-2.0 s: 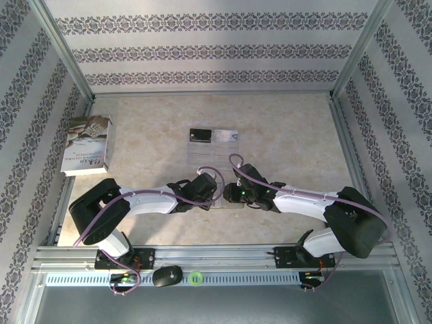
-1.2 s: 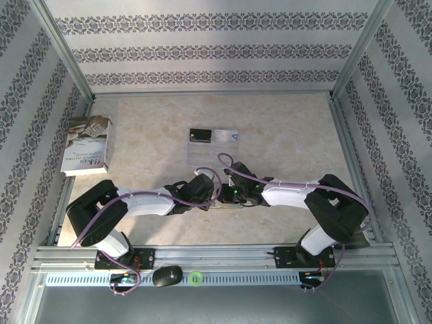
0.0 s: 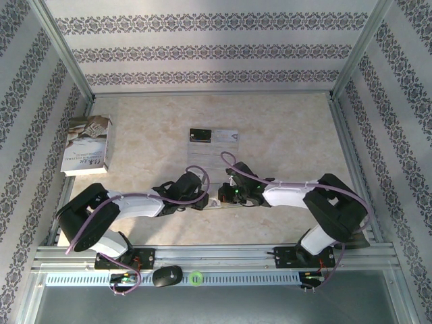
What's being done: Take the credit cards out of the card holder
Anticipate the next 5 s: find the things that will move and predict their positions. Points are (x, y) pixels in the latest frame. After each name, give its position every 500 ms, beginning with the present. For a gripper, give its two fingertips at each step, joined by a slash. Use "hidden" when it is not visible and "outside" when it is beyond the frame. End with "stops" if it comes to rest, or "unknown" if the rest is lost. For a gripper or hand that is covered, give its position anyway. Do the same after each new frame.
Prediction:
white credit card: (215, 196) (217, 196) (220, 195) (221, 194) (225, 176) (225, 152) hidden hidden hidden hidden (226, 136)
robot's left gripper: (202, 198)/(206, 199) (199, 198)/(205, 199) (208, 193)/(211, 194) (210, 195)/(212, 195) (208, 193)/(212, 195) (193, 174)/(213, 178) (172, 175)/(193, 175) (169, 179)/(190, 178) (168, 180)/(190, 179) (166, 181)/(187, 180) (162, 182)/(180, 177)
robot's right gripper: (219, 196)/(220, 196) (228, 196)/(229, 196) (227, 189)/(232, 189) (224, 193)/(228, 194) (230, 184)/(230, 184) (227, 144)/(227, 143) (223, 134)/(223, 134) (226, 133)/(226, 132) (225, 134)/(225, 134) (221, 131)/(224, 123) (203, 165)/(210, 159)

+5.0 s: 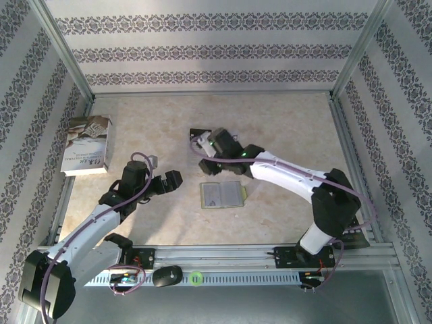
green card holder: (223, 194) (223, 194) (223, 194) (223, 194) (223, 194) (214, 193) (210, 192) stops
white credit card: (212, 195) hidden hidden hidden hidden (198, 193) stops
robot's left gripper: (162, 182)/(180, 177) (164, 184)/(181, 180) (170, 183)/(182, 181) (167, 183)/(184, 179) (171, 182)/(185, 180) (190, 191)/(195, 191) (194, 193)/(194, 193) (193, 196)/(193, 196) (194, 195)/(194, 195) (205, 188)/(205, 188) (222, 196)/(223, 196)
robot's right gripper: (203, 164)/(210, 158) (204, 202)/(211, 195) (207, 199)/(207, 199) (205, 199)/(211, 194) (207, 198)/(207, 198) (200, 190)/(200, 190) (205, 194)/(205, 194) (217, 192)/(217, 192) (213, 182)/(216, 181) (222, 181)/(225, 181) (232, 179)/(236, 179)

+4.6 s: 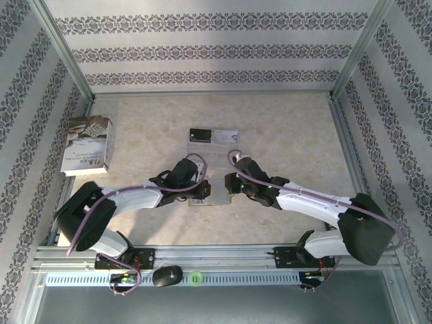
robot's left gripper: (210, 190)/(210, 190) (220, 196)/(221, 196) (201, 191)/(202, 191) (192, 194)/(196, 194) (191, 194)/(197, 194) (188, 191)/(197, 192) (187, 190)/(198, 193) (189, 193)/(196, 196) (191, 194)/(193, 195) stops
robot's right gripper: (227, 180)/(230, 179) (229, 181)/(233, 181) (220, 191)/(220, 191) (216, 188)/(219, 187) (202, 187)/(204, 187) (206, 187)/(208, 187) (206, 186)/(208, 186) (207, 186)/(209, 186) (201, 188)/(204, 188) stops

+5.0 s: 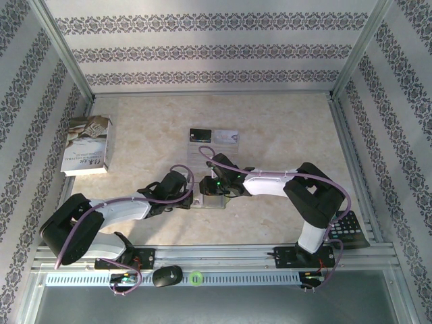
white credit card: (196, 195) (196, 196) (195, 196) (195, 196) (195, 196) (202, 197) (209, 198) (215, 199) (214, 199) hidden hidden
robot's left gripper: (191, 197)/(191, 198) (191, 197)/(191, 197) (189, 198)/(190, 198) (190, 197)/(191, 197) (189, 198)/(190, 198) (184, 195)/(190, 194) (183, 188)/(192, 189) (175, 187)/(187, 188) (175, 188)/(186, 188) (173, 188)/(188, 188) (165, 181)/(186, 182)
robot's right gripper: (202, 189)/(206, 189) (201, 190)/(205, 190) (201, 192)/(204, 192) (200, 193)/(203, 194) (201, 194)/(201, 194) (214, 192)/(214, 192) (220, 185)/(220, 185) (215, 194)/(215, 194) (210, 196)/(212, 195) (213, 173)/(213, 173) (225, 142)/(225, 142)

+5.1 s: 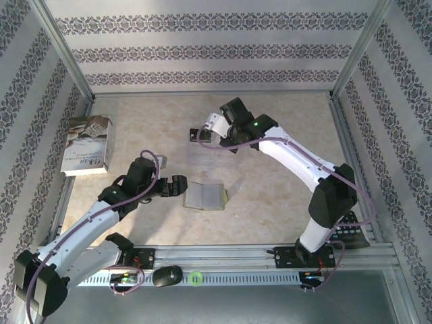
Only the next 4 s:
robot's left gripper: (164, 182)/(185, 182) (159, 180)/(181, 178) (155, 181)/(177, 179) (155, 183)/(177, 180) (155, 182)/(178, 180) (143, 157)/(167, 153) (113, 159)/(136, 153) (124, 158)/(147, 156) (125, 151)/(148, 150)
robot's right gripper: (226, 137)/(227, 137) (226, 125)/(227, 125) (227, 131)/(227, 131) (226, 135)/(226, 135) (221, 136)/(223, 127) (222, 120)/(244, 106) (250, 129)/(275, 129) (285, 140)/(312, 143) (286, 151)/(310, 154)

